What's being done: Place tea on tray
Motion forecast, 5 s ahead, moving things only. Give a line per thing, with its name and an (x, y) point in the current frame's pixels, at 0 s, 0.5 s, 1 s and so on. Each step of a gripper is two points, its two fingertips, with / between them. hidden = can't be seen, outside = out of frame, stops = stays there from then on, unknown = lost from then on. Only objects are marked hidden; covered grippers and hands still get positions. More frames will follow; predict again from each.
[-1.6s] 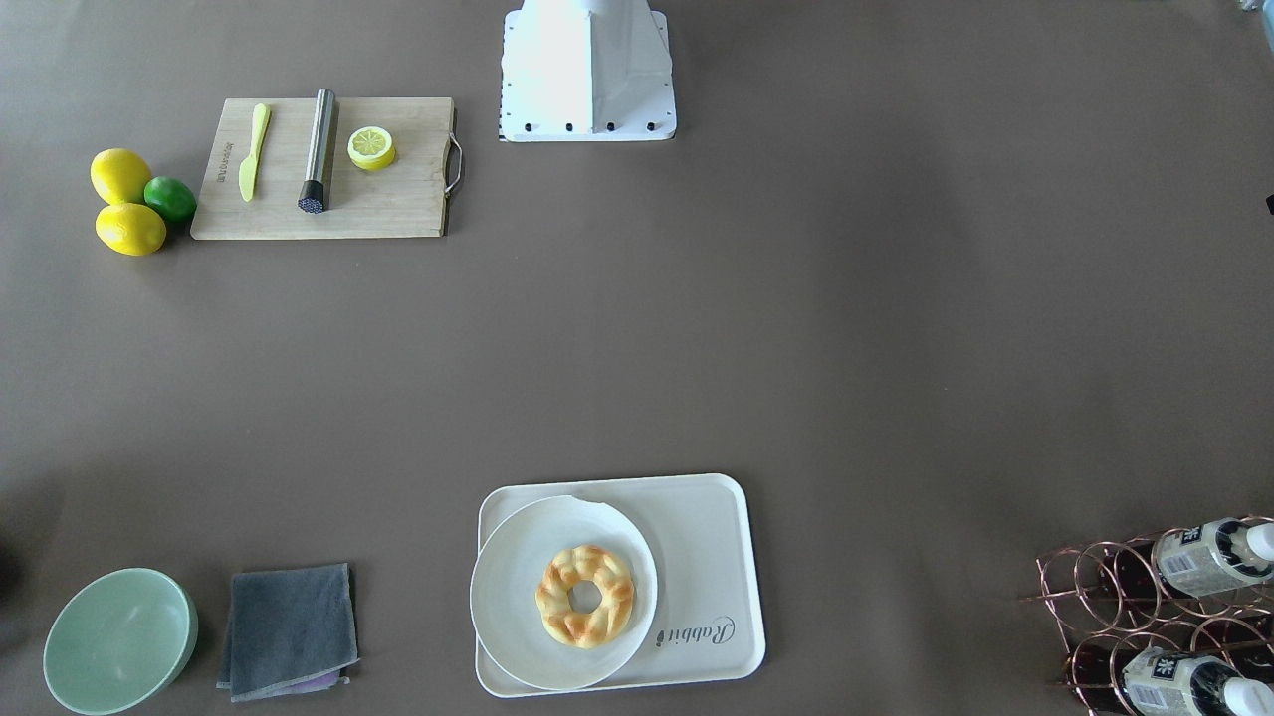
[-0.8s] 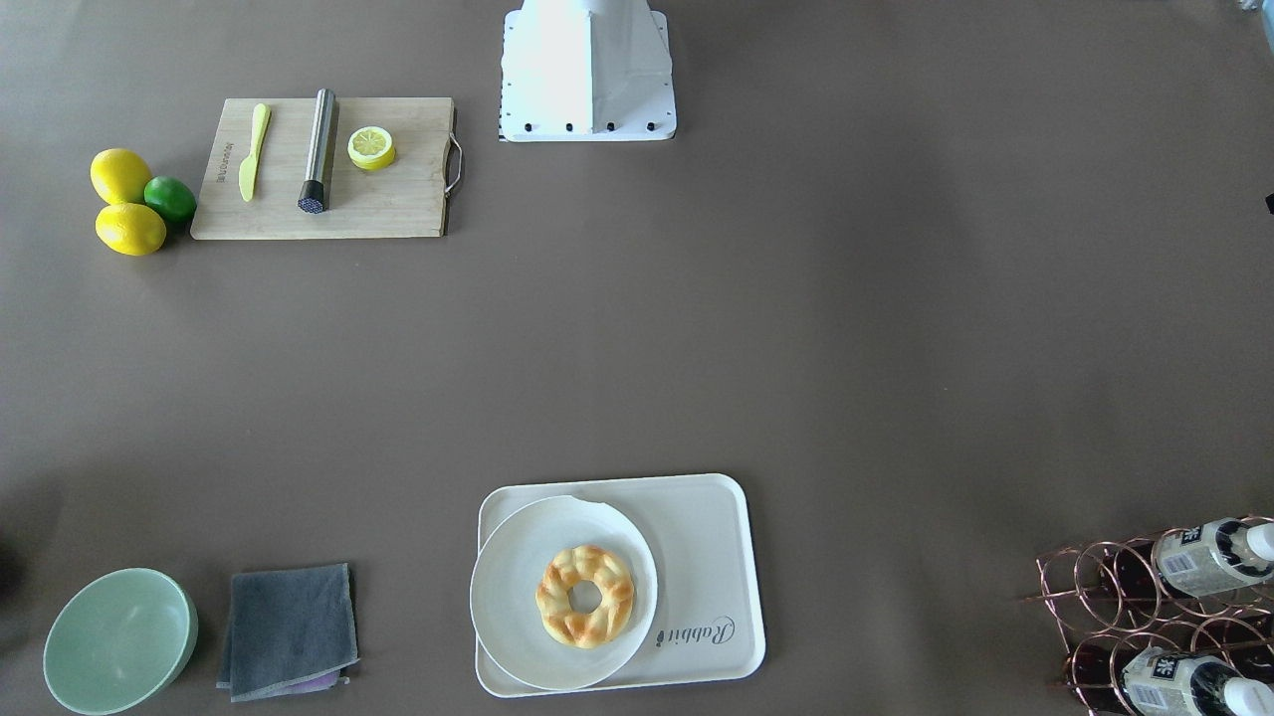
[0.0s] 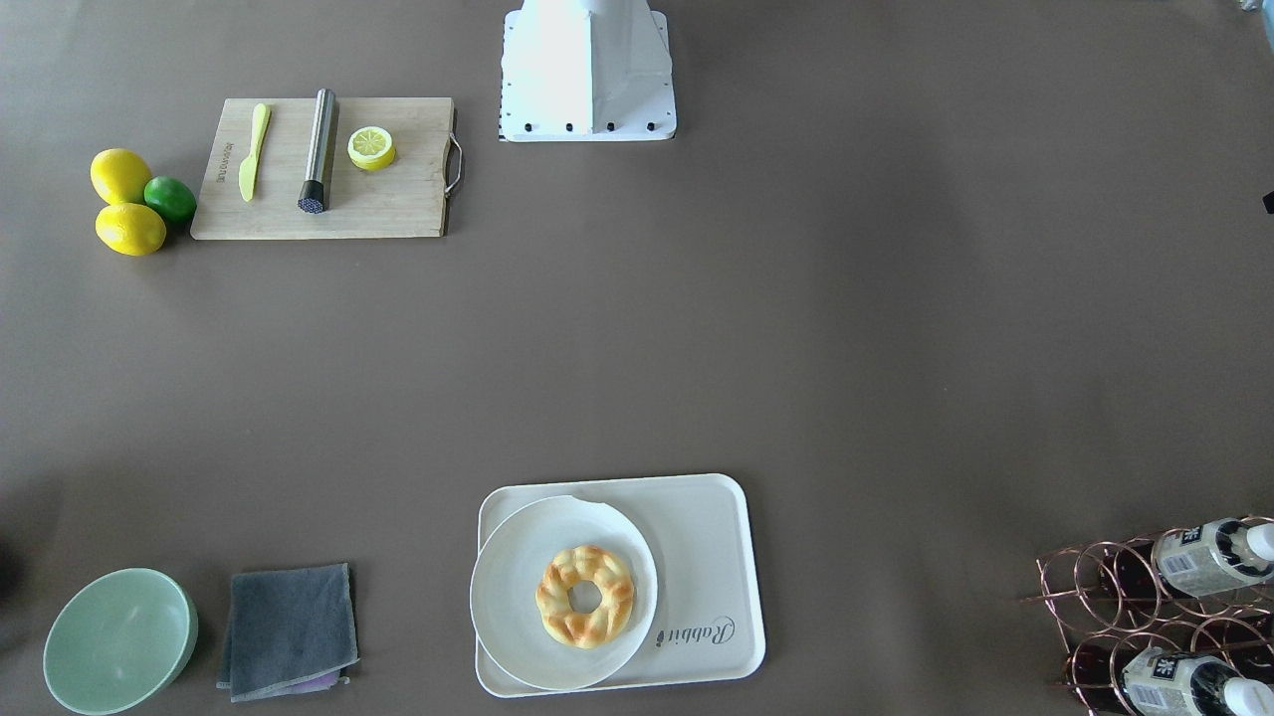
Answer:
robot's left gripper: outside/(1259, 205) outside/(1255, 210) outside outside outside outside outside outside outside/(1245, 539) outside/(1227, 544) outside/(1233, 544)

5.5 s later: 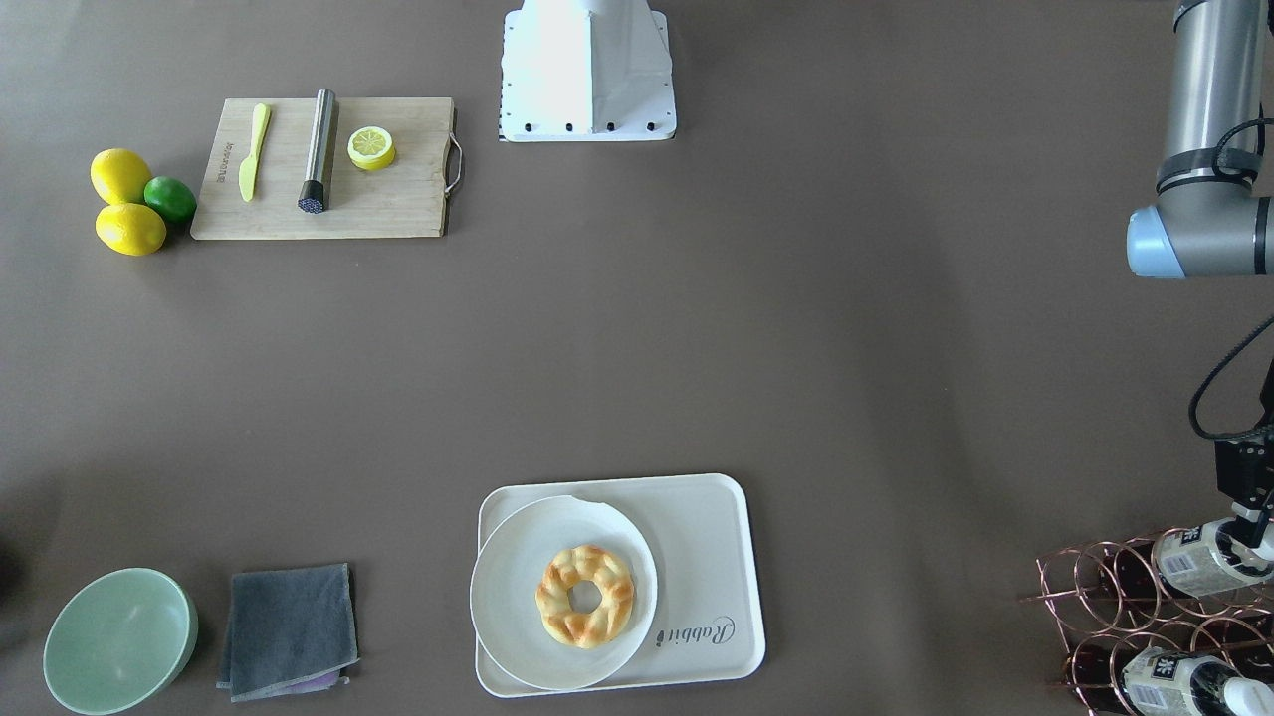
tea bottle with white cap: (1190, 561) (1207, 564) (1220, 557) (1220, 501) (1220, 445) (1125, 384) (807, 309) (730, 293) (656, 278) (610, 268) (613, 267)
robot's left gripper: outside/(1247, 545) outside/(1260, 548) outside outside outside (1171, 299)/(1127, 276) (844, 272)/(812, 248) (643, 232)/(620, 213) (618, 228)/(596, 211) stops

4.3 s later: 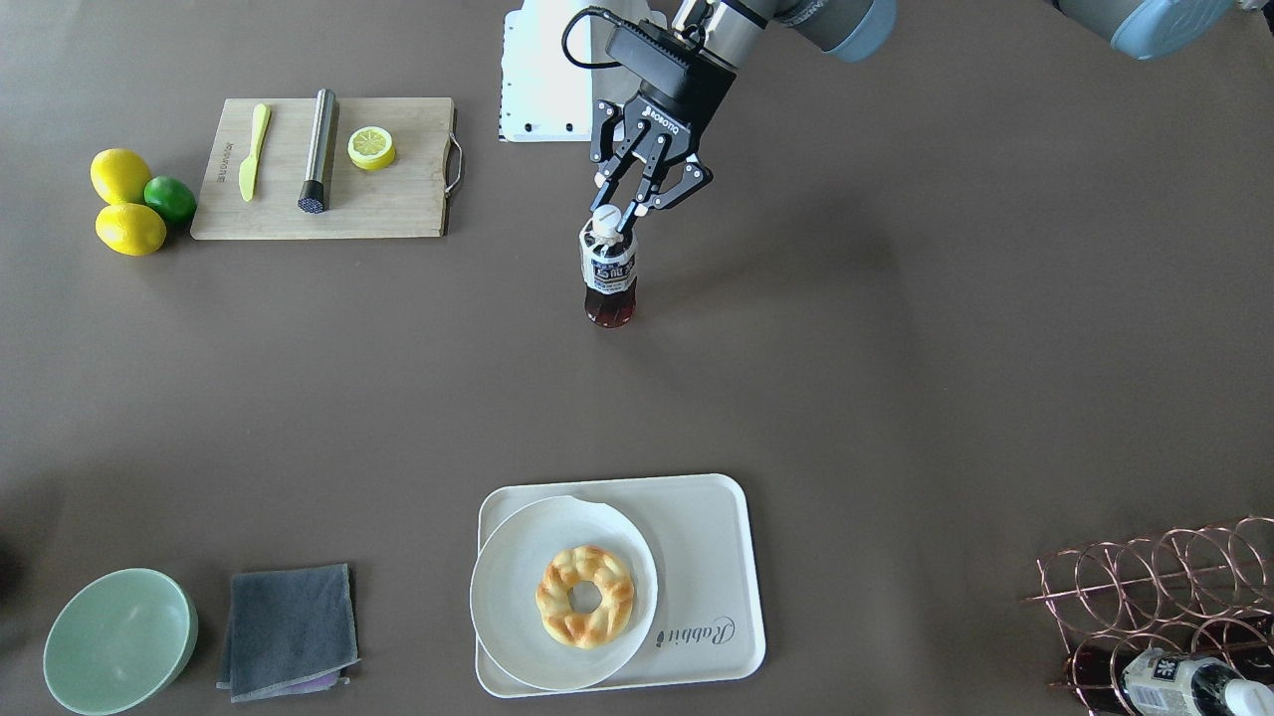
robot's left gripper: (617, 231)/(596, 214) (620, 233)/(599, 216) (625, 234)/(597, 213) (647, 227)/(587, 182) (766, 268)/(695, 226) (1028, 308)/(951, 273) (1260, 286)/(1180, 267) outside/(1229, 235) stops
robot's right gripper: outside outside outside outside outside outside outside (49, 285)/outside (354, 241)/(289, 319) (566, 219)/(503, 282) (605, 194)/(541, 245)

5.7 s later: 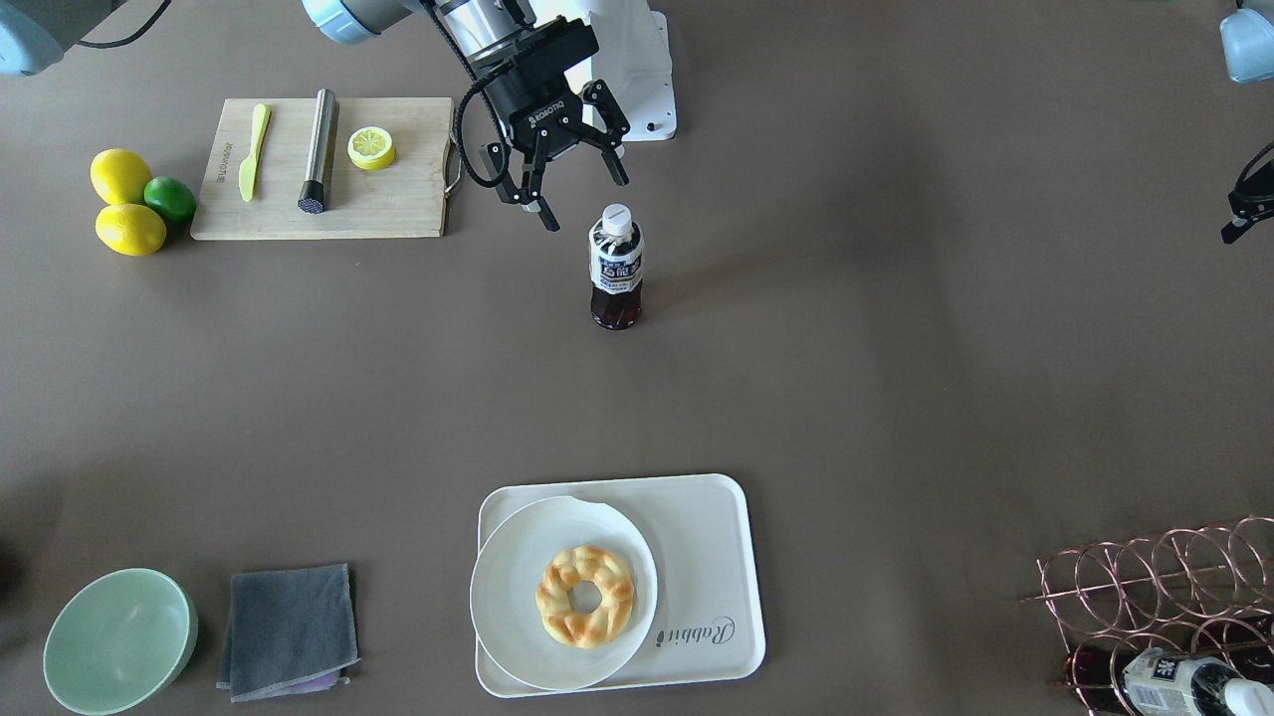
tea bottle with white cap: (617, 268) (617, 268) (617, 269) (616, 275) (619, 286) (661, 354) (704, 421) (708, 485) (711, 519) stops
robot's right gripper: (630, 187)/(567, 228) (649, 204)/(587, 243) (647, 214)/(590, 249) (634, 230)/(612, 244) (638, 234)/(614, 249) (667, 274)/(639, 291) (741, 385)/(709, 401) (759, 490)/(728, 505) (753, 511)/(722, 526) stops

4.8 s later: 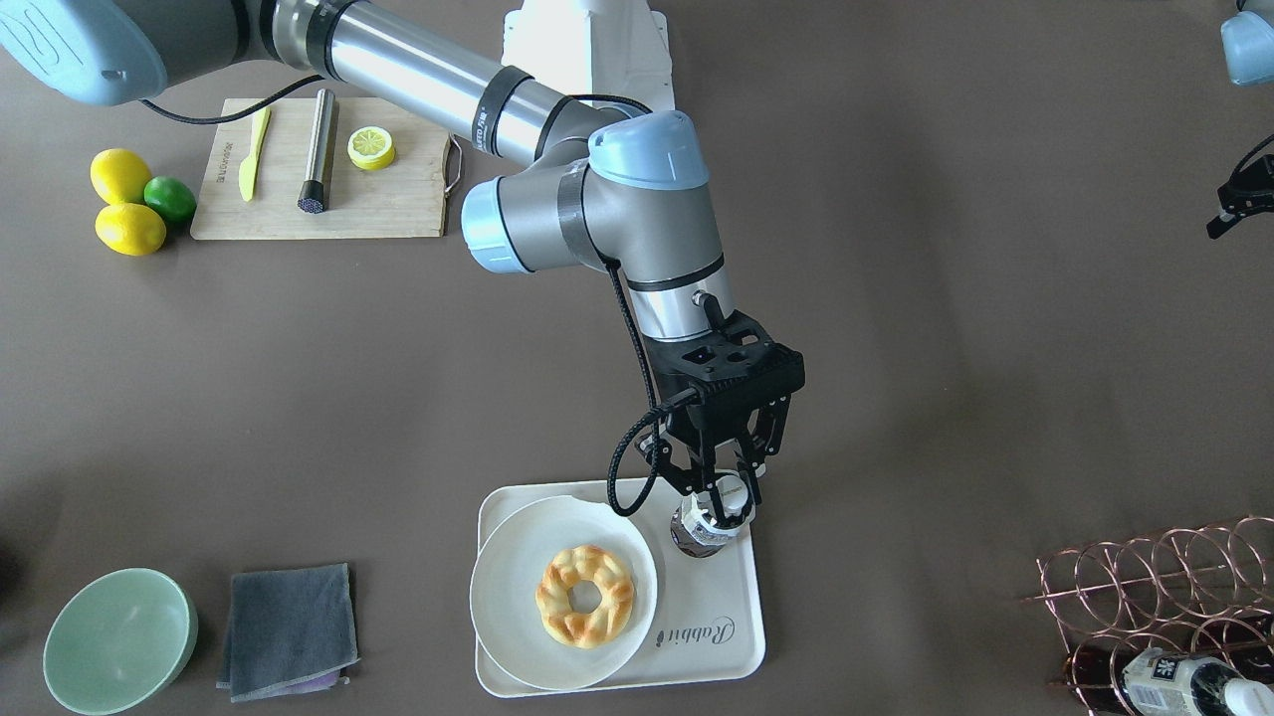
robot's left gripper: outside/(1217, 232) outside/(1217, 232) outside/(1216, 230) outside/(1219, 228) outside/(1241, 217) outside/(1261, 209) outside/(1267, 193) outside stops
robot's right gripper: (752, 505)/(722, 520) (771, 493)/(715, 519) (792, 459)/(697, 500) (601, 370)/(494, 396) (286, 326)/(171, 332) (9, 274)/outside outside outside outside outside outside

